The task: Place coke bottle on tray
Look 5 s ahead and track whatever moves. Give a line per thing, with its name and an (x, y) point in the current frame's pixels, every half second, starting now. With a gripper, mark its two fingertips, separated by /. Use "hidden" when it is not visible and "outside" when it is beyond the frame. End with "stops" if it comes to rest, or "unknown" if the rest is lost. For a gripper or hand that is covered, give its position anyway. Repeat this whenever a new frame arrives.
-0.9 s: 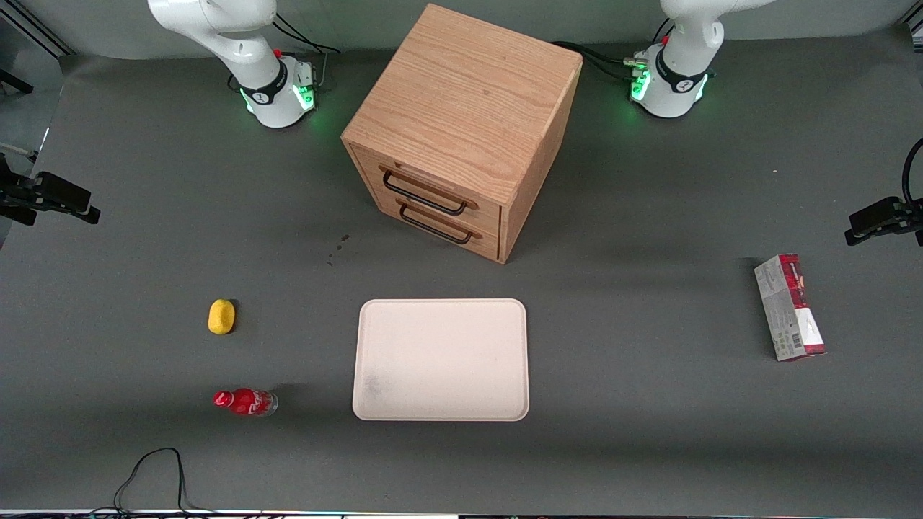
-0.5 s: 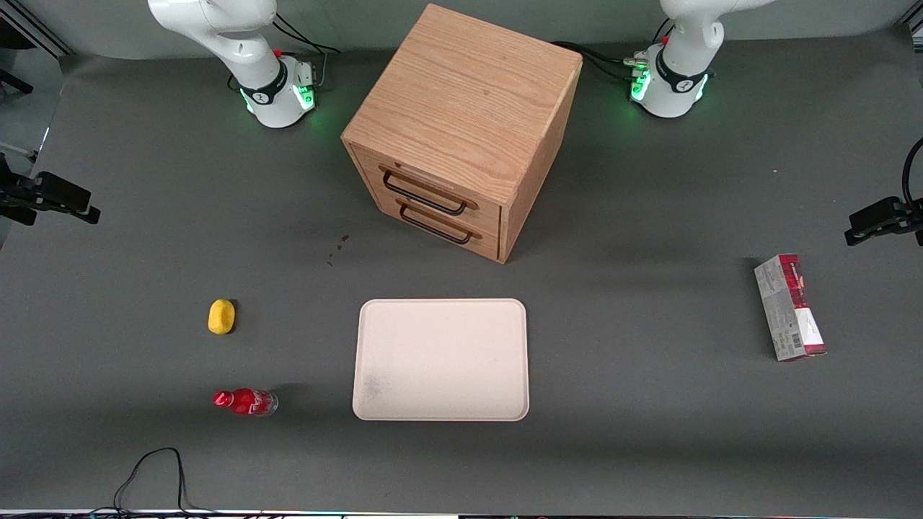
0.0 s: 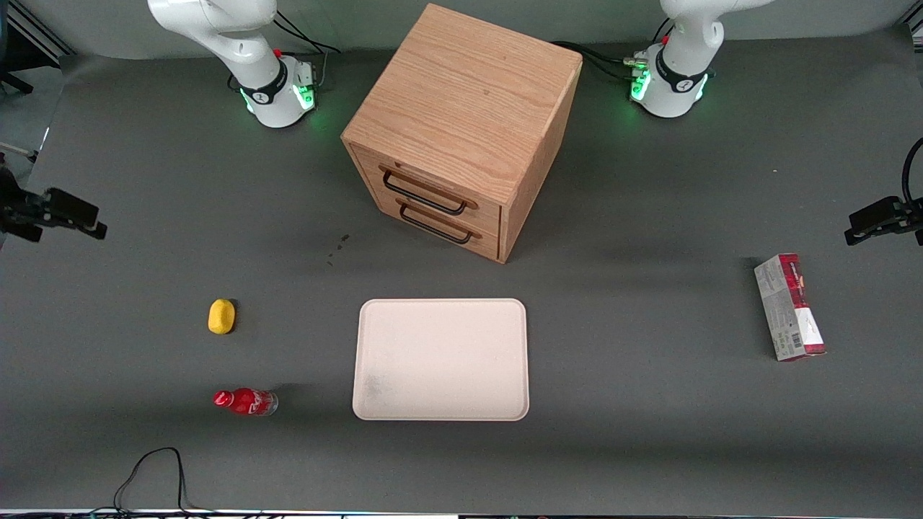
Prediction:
red coke bottle: (247, 401) (247, 401) (247, 401) (247, 401) (247, 401) (247, 401) (247, 401) (240, 397) (227, 389) (171, 334) (192, 321)
gripper: (45, 237)/(104, 235) (82, 318)/(140, 312) (112, 375)/(168, 369) (147, 396)/(198, 390) (195, 404)/(241, 397) (209, 403)/(253, 397) (212, 402)/(245, 397) (222, 401)/(237, 399) (205, 393)/(221, 391) (128, 324)/(148, 321) (157, 316)/(178, 310)

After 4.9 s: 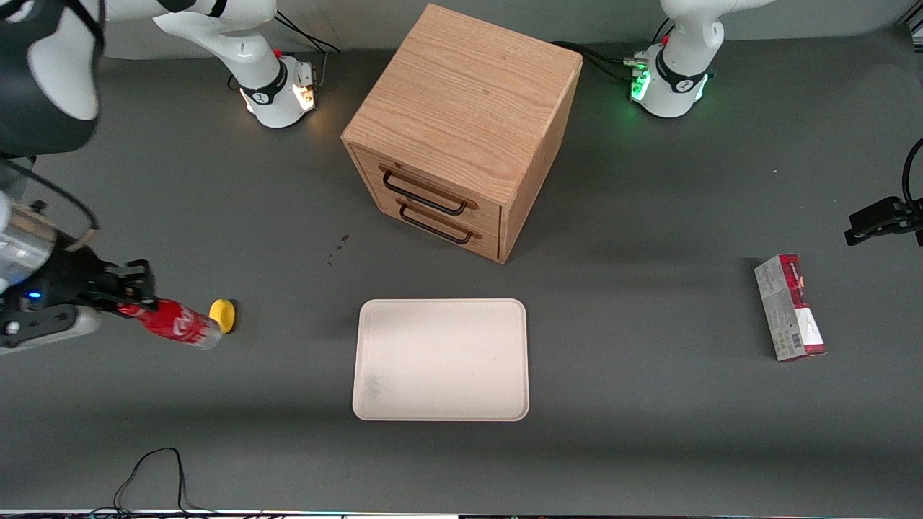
red coke bottle: (173, 321) (308, 316) (339, 344) (365, 368) (369, 378) stops
gripper: (139, 312)/(160, 307) (277, 305)/(297, 298) (321, 334)/(338, 327) (349, 367)/(364, 361) (353, 375)/(368, 369) (337, 380)/(377, 366) (275, 337)/(328, 323) (151, 279)/(214, 274) (60, 251)/(119, 249) (42, 231)/(99, 230) (43, 228)/(100, 228)

